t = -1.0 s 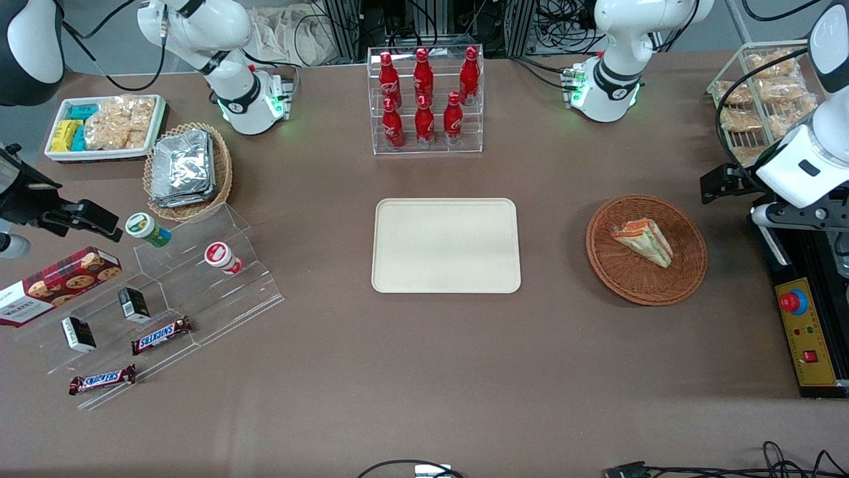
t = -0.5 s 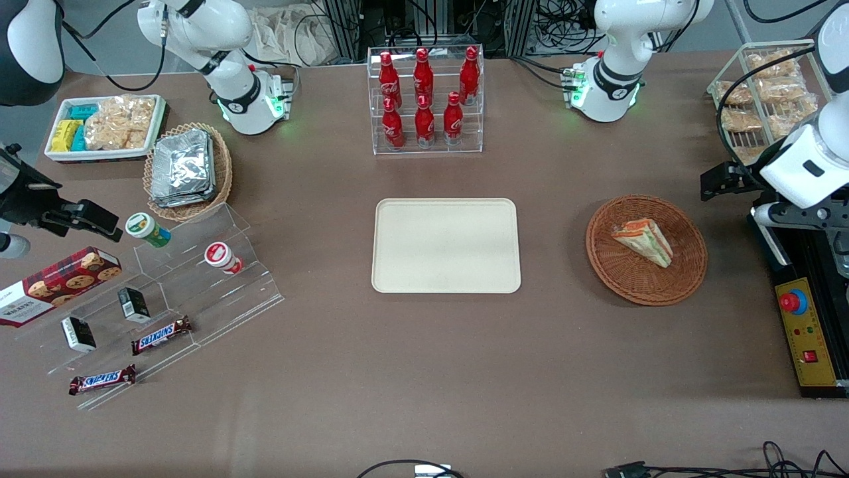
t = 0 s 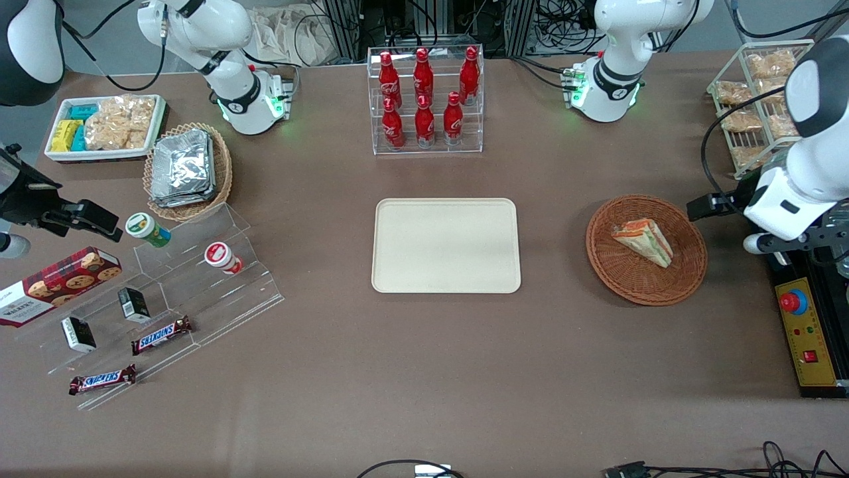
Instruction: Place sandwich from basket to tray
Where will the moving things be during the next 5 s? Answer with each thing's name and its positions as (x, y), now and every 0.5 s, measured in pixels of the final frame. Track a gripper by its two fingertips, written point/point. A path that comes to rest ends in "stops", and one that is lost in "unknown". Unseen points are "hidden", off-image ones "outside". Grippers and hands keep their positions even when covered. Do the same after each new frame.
wrapped triangular sandwich: (645, 242) (645, 242) (645, 242) (645, 242) (645, 242) (646, 242) (659, 237) (662, 232) (618, 238) (546, 242) (504, 244)
gripper: (691, 217)/(739, 210) (665, 229)/(702, 215) (652, 237)/(682, 217) (639, 239)/(664, 218) (630, 242)/(653, 221) (634, 239)/(644, 230) (651, 230)/(657, 226) (670, 216)/(678, 214) (609, 216)/(620, 215) (536, 220)/(546, 222) (497, 227)/(505, 228)

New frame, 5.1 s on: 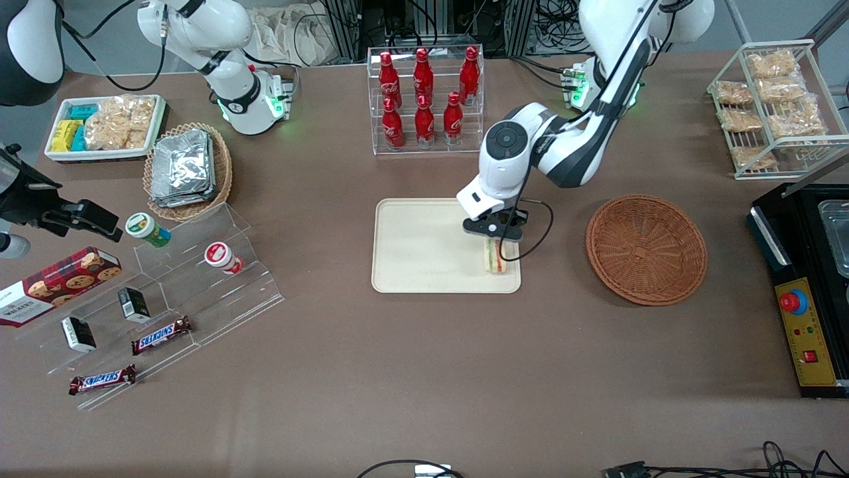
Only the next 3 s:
gripper: (492, 228)/(500, 229) (483, 225)/(492, 227) (476, 222)/(499, 228) (484, 228)/(521, 230) (538, 251)/(581, 243) (616, 244)/(662, 235) (686, 209)/(740, 208)

